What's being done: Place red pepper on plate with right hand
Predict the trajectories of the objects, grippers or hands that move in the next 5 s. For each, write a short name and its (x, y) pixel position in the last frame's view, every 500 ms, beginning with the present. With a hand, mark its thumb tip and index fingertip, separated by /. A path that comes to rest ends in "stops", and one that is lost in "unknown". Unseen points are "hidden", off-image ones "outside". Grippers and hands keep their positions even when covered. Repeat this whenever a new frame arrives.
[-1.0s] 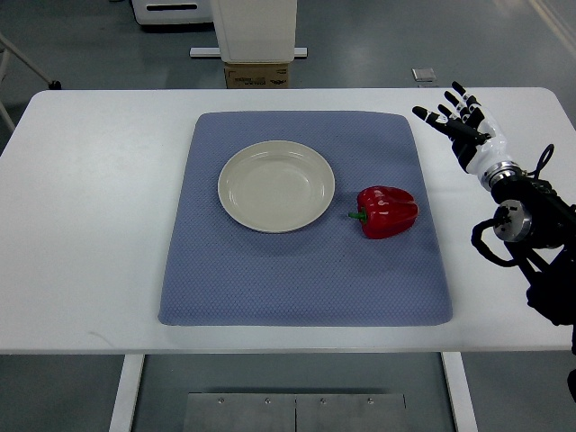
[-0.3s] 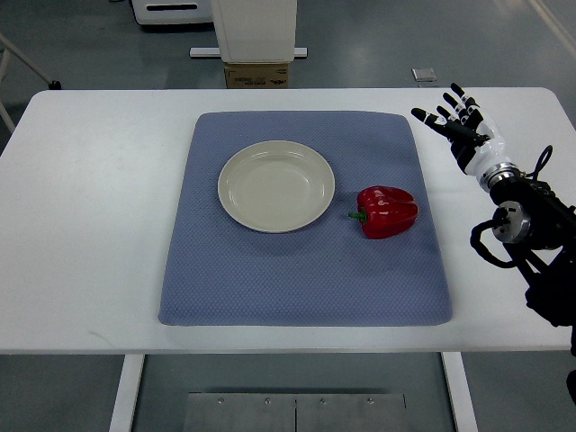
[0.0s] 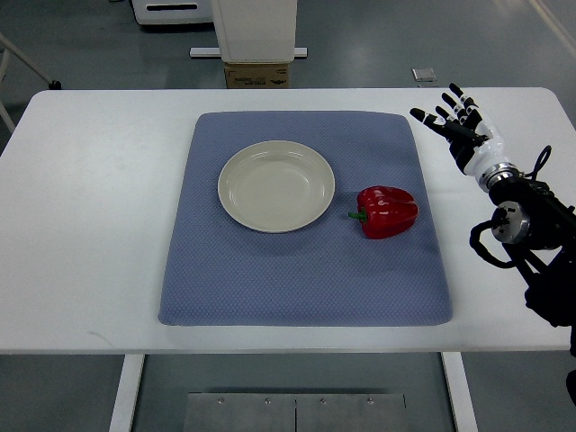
black and white robot hand: (411, 112)/(451, 85) (403, 112)/(440, 84) (406, 112)/(444, 83) (406, 113)/(443, 85) (399, 113)/(433, 77) (390, 126)/(415, 76) (380, 173)/(383, 100) (383, 214)/(369, 138) (389, 232)/(370, 157) (389, 235)/(369, 171) (385, 232)/(365, 179)

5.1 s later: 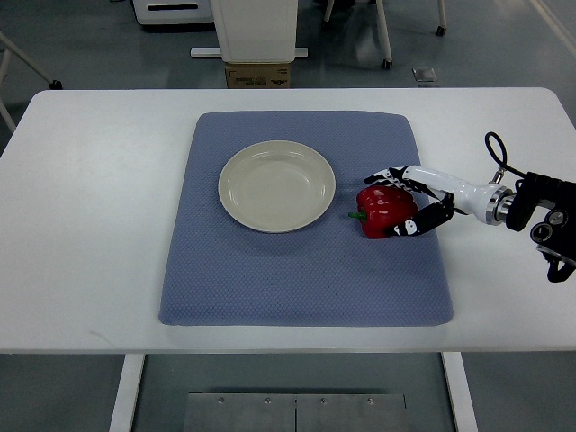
red bell pepper: (386, 212) (382, 196) (379, 181) (332, 160) (286, 161) (265, 172) (269, 180) (271, 185) stops
black and white robot hand: (384, 231)/(364, 181) (378, 215)/(361, 167) (372, 199)/(359, 153) (325, 178)/(313, 130) (278, 180)/(268, 133) (254, 189)/(248, 144) (256, 197)/(254, 153) (259, 206)/(261, 139) (295, 169)/(307, 101) (366, 128)/(393, 70) (389, 106)/(426, 62)

